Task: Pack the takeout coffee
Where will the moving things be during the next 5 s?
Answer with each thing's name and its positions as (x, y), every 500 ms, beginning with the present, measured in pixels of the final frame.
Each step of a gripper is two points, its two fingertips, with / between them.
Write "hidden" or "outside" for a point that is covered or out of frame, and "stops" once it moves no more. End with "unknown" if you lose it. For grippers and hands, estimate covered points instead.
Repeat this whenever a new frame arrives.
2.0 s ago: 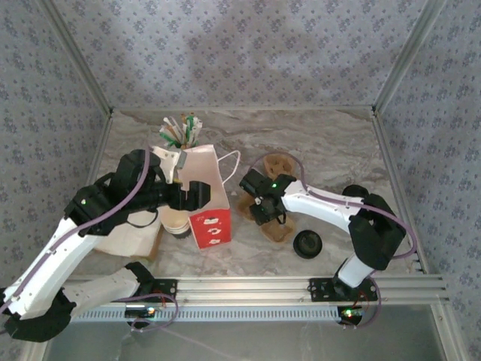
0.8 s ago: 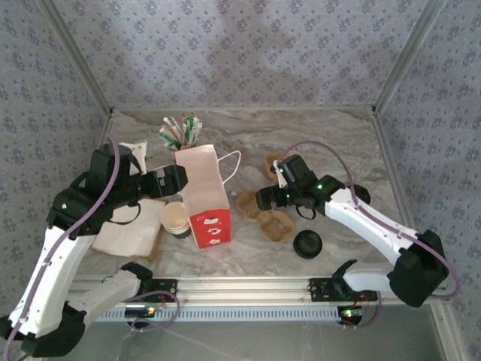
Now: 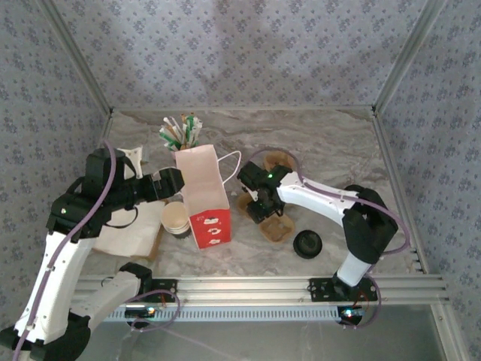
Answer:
brown pulp cup carrier: (265, 216) (265, 216) (265, 216) (265, 214) (271, 202) (278, 172) (256, 153) (216, 149) (197, 158) (200, 169) (203, 176)
robot's left gripper: (156, 185)/(181, 177) (157, 186)/(182, 179) (157, 187)/(182, 179) (158, 187)/(182, 179) (149, 183)/(176, 174) (127, 184)/(148, 176) (137, 190)/(149, 185) (156, 194)/(164, 189) (149, 194)/(159, 188) (137, 194)/(152, 187) (147, 186)/(163, 178)
robot's right gripper: (259, 217)/(270, 208) (260, 219)/(271, 211) (260, 220)/(271, 213) (261, 219)/(269, 213) (265, 203)/(273, 199) (278, 172)/(288, 169) (262, 152)/(271, 151) (205, 150)/(213, 150) (197, 160)/(205, 161) (197, 171)/(206, 172) (199, 177)/(208, 179)

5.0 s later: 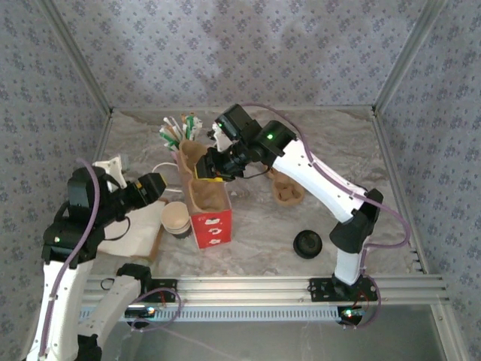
red paper bag with white handles: (205, 196) (205, 196) (205, 196) (205, 196) (206, 196) (208, 196) (213, 197) (217, 197) (221, 196) (223, 194) (224, 192)
brown pulp cup carrier: (203, 176) (202, 174) (202, 173) (202, 170) (204, 169) (207, 176) (213, 182) (218, 186) (222, 187) stops
robot's left gripper: (147, 185)/(163, 178) (158, 179)/(165, 176) (162, 179)/(164, 178) (163, 179)/(164, 179) (164, 179)/(164, 179) (164, 178)/(164, 178) (167, 178)/(167, 177) (173, 179)/(173, 179) (184, 185)/(185, 185) stops
robot's right gripper: (199, 177)/(208, 179) (200, 174)/(209, 176) (198, 174)/(207, 176) (199, 169)/(208, 172) (200, 167)/(209, 170) (203, 176)/(213, 177) (210, 185)/(220, 184) (213, 188)/(224, 187) (217, 186)/(228, 184) stops

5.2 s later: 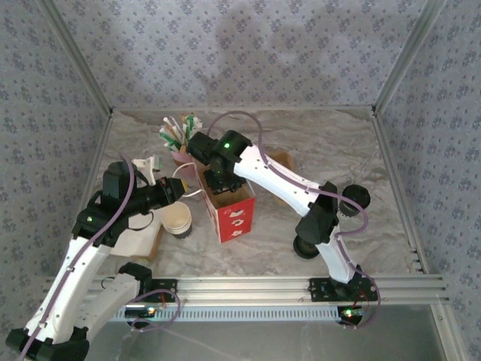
robot's left gripper: (184, 186)/(186, 185) (185, 186)/(187, 185) (185, 185)/(187, 185) (185, 186)/(187, 185) (183, 184)/(186, 183) (174, 183)/(186, 178) (156, 186)/(179, 178) (138, 202)/(156, 194) (172, 194)/(180, 190) (193, 182)/(197, 180) (203, 179)/(206, 178)
robot's right gripper: (221, 189)/(230, 186) (224, 199)/(233, 196) (225, 206)/(234, 203) (223, 208)/(236, 203) (213, 191)/(234, 184) (205, 179)/(232, 172) (217, 167)/(242, 161) (249, 175)/(273, 169) (259, 219)/(272, 215) (244, 223)/(253, 220) (248, 215)/(257, 212)

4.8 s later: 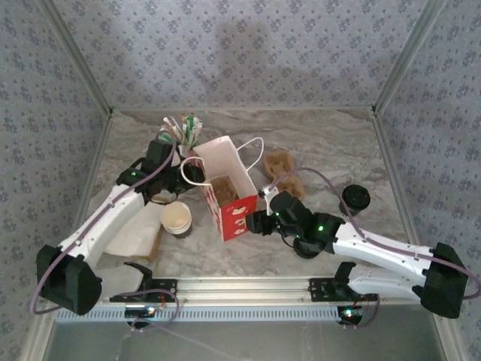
red paper bag with white handles: (228, 188) (234, 180) (234, 174) stops
brown pulp cup carrier: (225, 195) (232, 187) (232, 182) stops
robot's left gripper: (200, 180)/(204, 178) (206, 174)/(209, 172) (207, 166)/(211, 164) (187, 169)/(201, 162) (170, 187)/(194, 182) (193, 196)/(217, 200) (213, 198)/(238, 207) (204, 192)/(230, 202) (198, 189)/(224, 199) stops
robot's right gripper: (246, 218)/(255, 215) (251, 207)/(261, 205) (249, 202)/(259, 200) (261, 208)/(281, 204) (293, 191)/(324, 196) (341, 183)/(370, 199) (350, 184)/(374, 203) (349, 185)/(372, 203) (349, 185)/(369, 201) (350, 188)/(368, 203) (351, 189)/(366, 202)

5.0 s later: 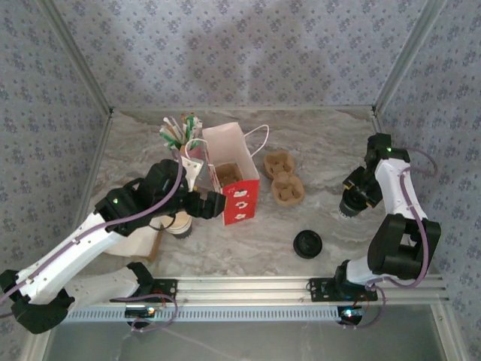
red paper bag with white handles: (233, 173) (233, 173) (233, 173) (233, 173) (233, 173) (232, 178) (236, 186) (240, 196) (241, 200) stops
brown pulp cup carrier: (231, 181) (231, 181) (231, 181) (231, 181) (231, 181) (231, 186) (234, 193) (239, 203) stops
black lidded coffee cup: (354, 201) (355, 186) (325, 161) (293, 154) (265, 157) (251, 160) (254, 168) (248, 176) (242, 184) (244, 193) (245, 201)
robot's left gripper: (197, 190)/(223, 198) (182, 172)/(210, 178) (183, 133)/(213, 135) (191, 104)/(207, 103) (204, 113)/(211, 113) (217, 133)/(221, 134) (220, 140)/(224, 141) (222, 151)/(226, 151) (221, 151)/(227, 151) (202, 147)/(213, 145) (174, 153)/(193, 148)
robot's right gripper: (351, 189)/(366, 202) (351, 178)/(368, 189) (333, 148)/(352, 155) (297, 153)/(316, 150) (271, 158)/(289, 151) (253, 159)/(271, 152) (255, 166)/(274, 159) (247, 177)/(266, 168) (234, 181)/(253, 172) (237, 191)/(255, 182) (237, 197)/(255, 188)

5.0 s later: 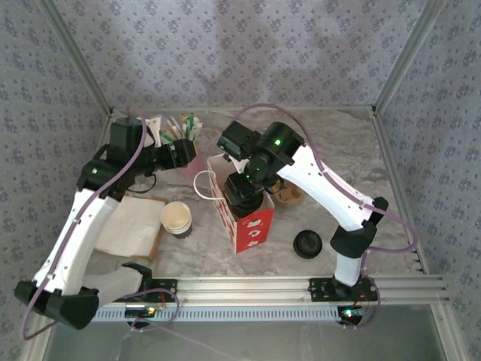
black lidded coffee cup: (245, 201) (245, 205) (245, 208) (246, 210) stops
robot's left gripper: (174, 153)/(193, 148) (162, 171)/(184, 168) (172, 175)/(189, 173) (187, 181)/(199, 180) (194, 185)/(200, 184) stops
robot's right gripper: (237, 197)/(255, 188) (236, 203)/(254, 193) (235, 206)/(252, 197) (237, 210)/(254, 200) (240, 214)/(257, 204) stops

